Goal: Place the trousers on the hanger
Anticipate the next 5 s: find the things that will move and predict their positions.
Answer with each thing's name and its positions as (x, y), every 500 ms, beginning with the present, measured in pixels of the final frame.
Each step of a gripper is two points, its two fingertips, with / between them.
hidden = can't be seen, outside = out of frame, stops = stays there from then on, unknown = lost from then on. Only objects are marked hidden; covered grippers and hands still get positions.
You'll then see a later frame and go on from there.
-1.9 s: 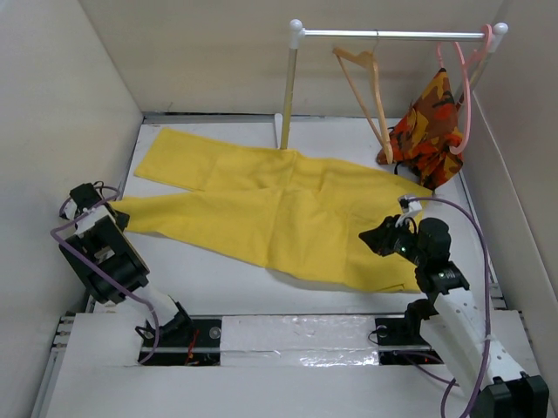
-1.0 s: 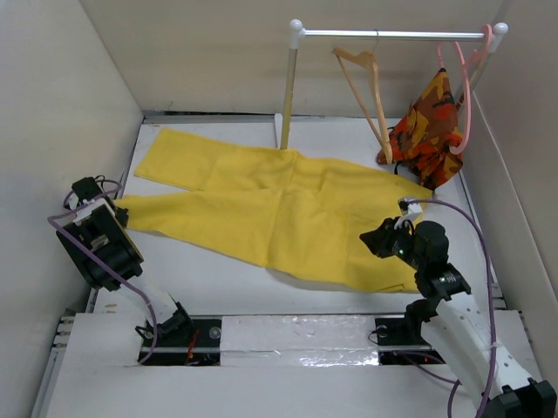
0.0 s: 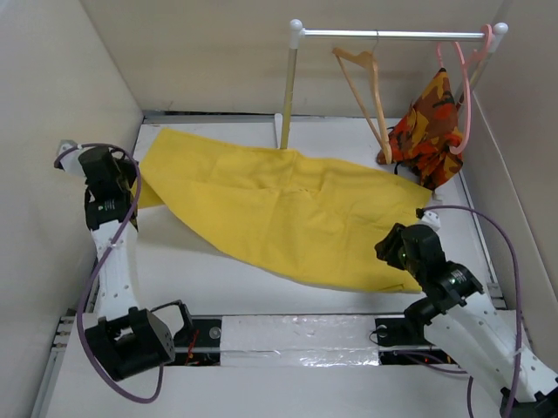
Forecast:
yellow trousers: (294, 207) (293, 207) (288, 206) (288, 206) (288, 206) (284, 201) (288, 207) (292, 206) (291, 196) (287, 191) (284, 188)
robot's left gripper: (127, 163)/(128, 160) (154, 165)/(155, 163) (161, 189)/(162, 187) (170, 186)/(171, 184) (172, 184)/(174, 182) (162, 177)/(163, 175) (144, 165)/(146, 162) (126, 171)/(128, 168) (120, 150)/(122, 147) (123, 149)/(125, 147) (128, 137)/(130, 135)
robot's right gripper: (377, 245)/(387, 249) (395, 252)/(399, 256) (391, 222)/(396, 226) (411, 228)/(422, 240) (408, 256)/(414, 265) (432, 234)/(432, 234) (442, 235)/(442, 235) (441, 229)/(441, 229) (440, 199)/(440, 199) (435, 187)/(435, 187) (426, 182)/(426, 182)

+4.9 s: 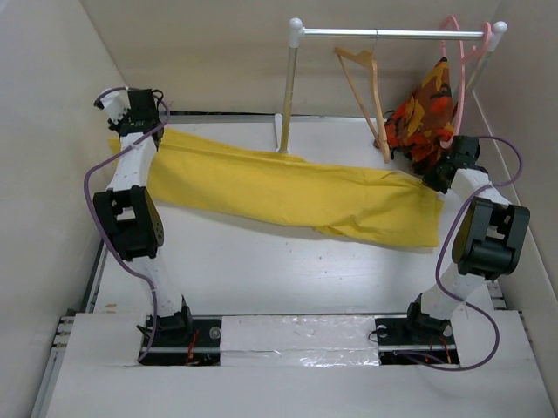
yellow trousers: (283, 189) (286, 186) (286, 185) (286, 185) (286, 185) (287, 186) (288, 186) (280, 203) (274, 211) (267, 210) (256, 206)
robot's left gripper: (127, 139)/(128, 137) (141, 119)/(143, 117) (142, 129)/(158, 119) (140, 185)/(153, 171) (152, 201)/(166, 185) (157, 190)/(169, 175) (162, 184)/(164, 182) (150, 209)/(152, 207) (154, 184)/(164, 175) (251, 203)/(254, 202) (242, 210)/(245, 209)
robot's right gripper: (427, 183)/(427, 183) (426, 180)/(426, 180) (417, 177)/(434, 192) (407, 200)/(423, 216) (422, 197)/(437, 210) (408, 223)/(422, 238) (421, 229)/(421, 229) (439, 236)/(439, 236) (427, 234)/(440, 255) (415, 232)/(415, 232) (346, 221)/(346, 221)

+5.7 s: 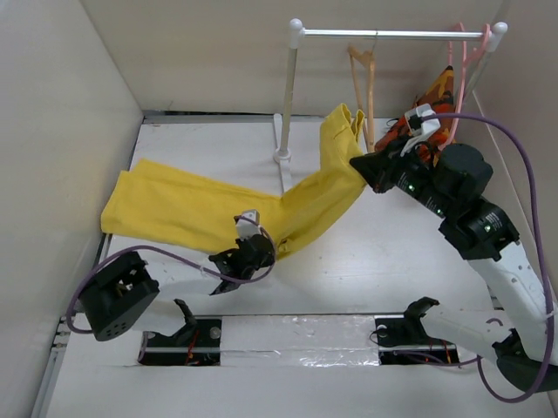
yellow trousers: (240, 202) (283, 221) (264, 234) (244, 245) (240, 249) stops
wooden hanger: (367, 92) (367, 92) (367, 92) (367, 92) (367, 92) (367, 92) (367, 92) (363, 91) (367, 96) (378, 101) (371, 126)
robot's left gripper: (268, 249)/(271, 248) (336, 248)/(339, 249) (224, 192)/(228, 191) (152, 191)/(154, 189) (187, 201)/(193, 198) (267, 230)/(270, 229) (288, 251)/(291, 251) (293, 256)/(296, 256) (298, 231)/(309, 232) (311, 196)/(327, 197) (322, 172)/(341, 173)
robot's right gripper: (353, 156)/(353, 156) (363, 142)/(363, 142) (281, 154)/(281, 154) (174, 227)/(182, 218) (237, 223)/(237, 223) (340, 154)/(359, 148) (365, 131)/(392, 128) (369, 135)/(371, 135) (376, 126)/(378, 125) (384, 142)/(386, 142) (378, 154)/(381, 154)

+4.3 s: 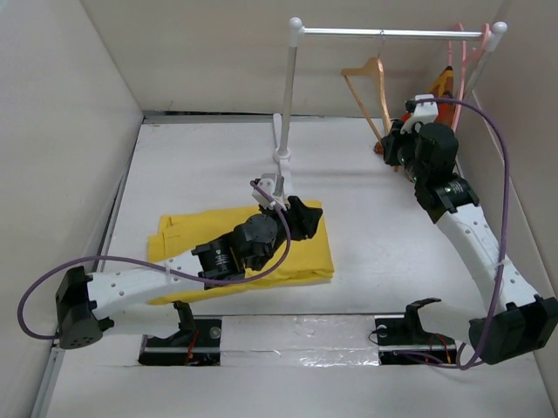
yellow trousers: (240, 249) (240, 249) (240, 249) (240, 249) (240, 249) (240, 249) (240, 249) (240, 249) (246, 247) (273, 240) (293, 236)
wooden hanger: (376, 102) (381, 99) (355, 166) (349, 180) (343, 193) (341, 213) (333, 238) (325, 239) (316, 237) (300, 239) (284, 241)
robot's left gripper: (305, 208)/(321, 210) (317, 186)/(334, 188) (341, 152)/(367, 152) (335, 161)/(358, 161) (340, 166)/(349, 166) (325, 202)/(329, 201) (320, 236)/(324, 235) (309, 234)/(312, 233) (303, 233)/(306, 231) (289, 235)/(293, 233) (267, 238)/(271, 236)
robot's right gripper: (383, 138)/(386, 137) (387, 136)/(389, 136) (362, 194)/(364, 194) (356, 207)/(358, 206) (350, 214)/(354, 213) (339, 226)/(361, 218) (345, 239)/(345, 239) (318, 244)/(330, 241) (321, 237)/(321, 237) (355, 223)/(355, 223) (376, 223)/(376, 223)

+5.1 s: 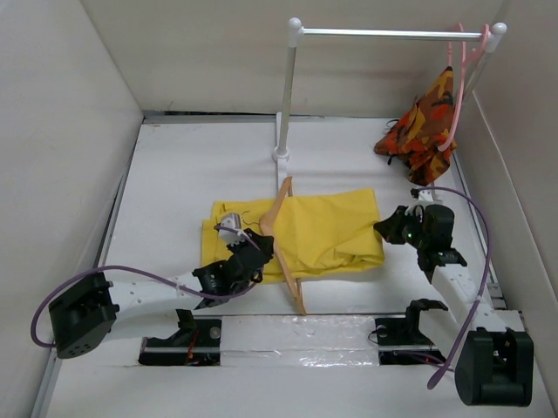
yellow trousers: (294, 236) (294, 239) (307, 233) (311, 231) (319, 231) (335, 193) (349, 157) (357, 143) (357, 148) (364, 157) (363, 146)
wooden hanger: (282, 240) (286, 239) (303, 222) (310, 218) (320, 195) (344, 152) (359, 104) (371, 86) (371, 97) (378, 99) (371, 105)
robot's left gripper: (267, 237)/(270, 236) (277, 229)/(281, 229) (295, 212)/(300, 212) (304, 204)/(310, 205) (309, 186)/(315, 187) (282, 137)/(304, 137) (288, 188)/(308, 189) (289, 201)/(307, 202) (292, 207)/(310, 207) (286, 208)/(307, 208) (267, 210)/(288, 209)
robot's right gripper: (375, 224)/(375, 224) (370, 224)/(382, 224) (342, 222)/(344, 221) (294, 245)/(305, 238) (294, 228)/(298, 226) (317, 173)/(320, 174) (335, 114)/(336, 116) (348, 94)/(349, 97) (348, 104)/(349, 107) (361, 105)/(370, 114) (371, 164)/(388, 158)

